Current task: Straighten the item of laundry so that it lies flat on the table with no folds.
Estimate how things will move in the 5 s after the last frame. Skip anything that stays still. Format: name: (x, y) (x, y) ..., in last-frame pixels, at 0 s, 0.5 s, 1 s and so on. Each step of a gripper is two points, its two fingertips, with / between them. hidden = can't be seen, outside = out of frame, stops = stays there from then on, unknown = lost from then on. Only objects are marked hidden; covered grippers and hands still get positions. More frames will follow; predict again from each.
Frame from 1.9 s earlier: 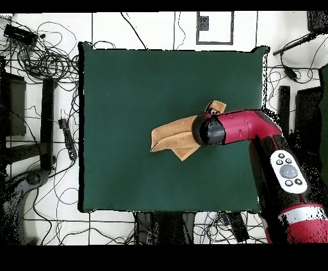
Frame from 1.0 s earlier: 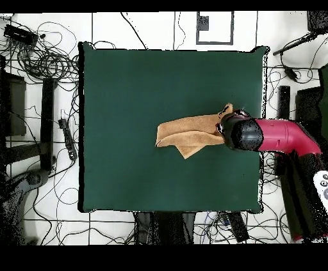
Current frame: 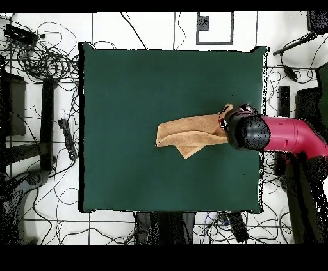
gripper: (228, 116)/(238, 110) (222, 112)/(231, 106) (218, 107)/(226, 102) (213, 110)/(222, 104) (217, 107)/(225, 102) (229, 97)/(239, 92) (237, 91)/(248, 85) (237, 91)/(249, 85) (236, 88)/(247, 82) (233, 90)/(243, 84) (231, 89)/(242, 83)

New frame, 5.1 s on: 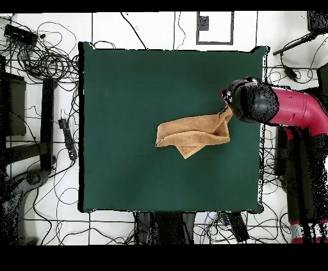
gripper: (231, 88)/(241, 83) (229, 85)/(239, 79) (226, 94)/(236, 88) (218, 107)/(228, 101) (217, 113)/(227, 107) (221, 116)/(231, 111) (220, 128)/(229, 123) (215, 133)/(224, 128) (204, 135)/(212, 131) stops

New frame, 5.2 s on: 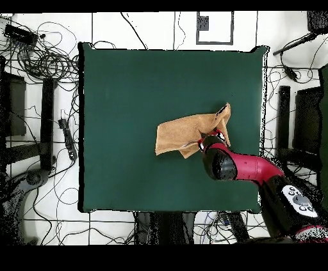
tan towel: (194, 133) (189, 133) (184, 130) (182, 128) (181, 127) (175, 123) (172, 119) stops
gripper: (204, 134)/(212, 129) (200, 131)/(209, 126) (186, 122)/(195, 118) (187, 121)/(195, 117) (186, 121)/(195, 117) (175, 116)/(184, 113) (162, 104)/(171, 100) (161, 100)/(170, 96) (169, 100)/(178, 97) (176, 98)/(187, 95) (180, 98)/(190, 95)

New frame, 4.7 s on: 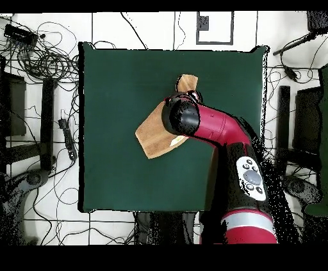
gripper: (177, 97)/(188, 94) (183, 99)/(193, 96) (196, 102)/(206, 100) (198, 107)/(208, 105) (197, 105)/(207, 103) (199, 102)/(209, 100) (201, 98)/(212, 95) (199, 93)/(209, 91) (192, 94)/(202, 91) (193, 93)/(202, 91) (197, 99)/(207, 97)

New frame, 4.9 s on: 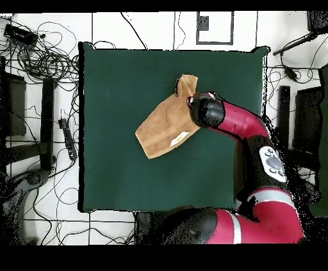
gripper: (195, 97)/(205, 95) (211, 111)/(221, 110) (216, 115)/(227, 113) (215, 116)/(226, 114) (210, 117)/(220, 115) (205, 119)/(215, 116) (206, 119)/(216, 117) (204, 121)/(214, 119) stops

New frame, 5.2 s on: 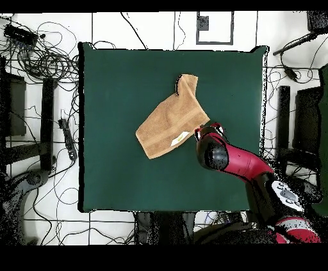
gripper: (203, 125)/(212, 123) (203, 126)/(213, 124) (203, 125)/(213, 123) (193, 122)/(202, 119) (189, 121)/(199, 118) (197, 127)/(206, 124) (197, 126)/(207, 124) (197, 125)/(206, 123) (196, 123)/(206, 121) (196, 123)/(206, 121) (196, 117)/(206, 115)

